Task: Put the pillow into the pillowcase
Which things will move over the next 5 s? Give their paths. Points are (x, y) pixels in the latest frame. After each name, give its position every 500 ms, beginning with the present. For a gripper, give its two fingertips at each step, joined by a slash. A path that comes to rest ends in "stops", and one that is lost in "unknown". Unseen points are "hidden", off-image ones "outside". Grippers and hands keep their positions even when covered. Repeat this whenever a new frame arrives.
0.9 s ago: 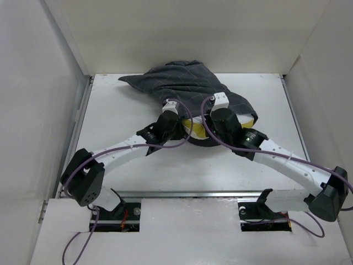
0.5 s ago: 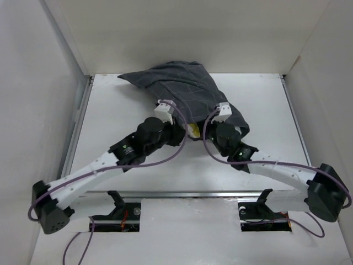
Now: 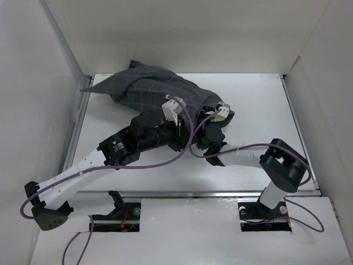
dark grey checked pillowcase: (164, 96) (158, 100) (159, 110) (159, 113) (159, 113) (159, 113) (181, 117) stops
yellow and white pillow: (172, 99) (166, 102) (165, 110) (164, 113) (164, 113) hidden hidden hidden hidden hidden hidden
robot's left gripper: (197, 139)/(198, 140) (198, 134)/(211, 142) (171, 108)/(194, 108) (159, 104)/(180, 101) (146, 105)/(165, 100) (148, 113)/(166, 108) (142, 114)/(160, 108) (126, 95)/(144, 86) (126, 104)/(144, 95) (124, 103)/(142, 94) (118, 96)/(138, 85)
robot's right gripper: (192, 98)/(192, 98) (177, 103)/(189, 106) (200, 143)/(213, 144) (212, 140)/(226, 144) (199, 124)/(210, 128) (216, 120)/(216, 120) (246, 129)/(246, 129) (237, 113)/(255, 120) (208, 145)/(221, 145) (209, 172)/(223, 172) (230, 116)/(250, 123)

